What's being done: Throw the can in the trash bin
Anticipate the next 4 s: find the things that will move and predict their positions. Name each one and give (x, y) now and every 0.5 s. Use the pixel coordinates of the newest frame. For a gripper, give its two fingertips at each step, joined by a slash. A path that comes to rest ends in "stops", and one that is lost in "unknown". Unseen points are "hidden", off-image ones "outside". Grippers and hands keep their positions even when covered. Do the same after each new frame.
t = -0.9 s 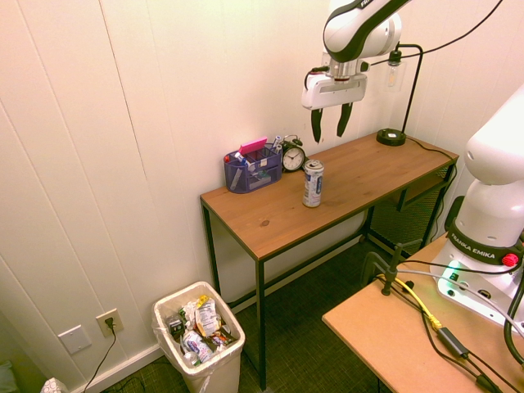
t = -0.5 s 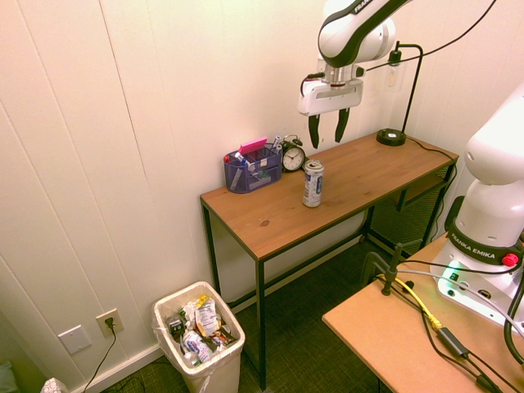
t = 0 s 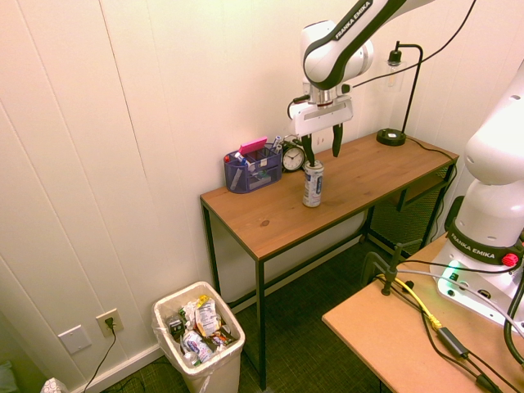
white and blue drink can: (313, 183) (310, 183) (310, 183) (308, 181) (302, 175) (263, 133) (183, 170) (173, 229) (181, 250)
robot gripper: (313, 166)/(336, 157) (302, 182)/(325, 173) (301, 186)/(323, 178) (299, 186)/(319, 178) (295, 181)/(312, 173) (256, 138)/(274, 134) (174, 181)/(196, 173) (167, 238)/(186, 230) (162, 238)/(183, 226)

